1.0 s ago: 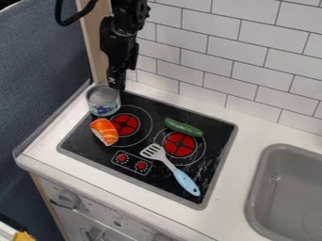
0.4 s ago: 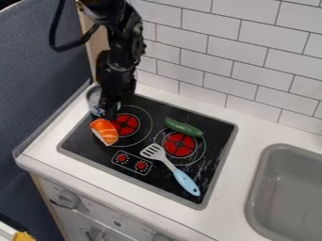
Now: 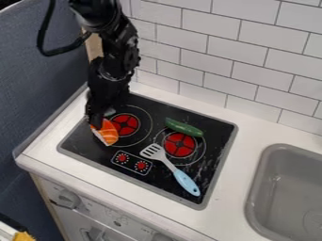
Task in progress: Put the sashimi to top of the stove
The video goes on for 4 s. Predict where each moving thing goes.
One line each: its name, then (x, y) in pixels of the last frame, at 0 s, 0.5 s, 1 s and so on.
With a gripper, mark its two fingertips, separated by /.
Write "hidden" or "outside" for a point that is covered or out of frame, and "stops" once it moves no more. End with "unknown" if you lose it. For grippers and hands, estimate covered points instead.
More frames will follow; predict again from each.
orange salmon sashimi: (104, 131) (104, 131) (110, 128) (135, 115) (161, 103) (176, 102) (183, 109) stops
black robot gripper: (96, 128)/(119, 110) (97, 140)/(121, 123) (104, 141)/(120, 125) (132, 129)/(145, 115) (159, 117)/(170, 104) (175, 116)/(184, 104) (183, 122)/(190, 110) (180, 122)/(190, 108) (176, 122)/(192, 106)

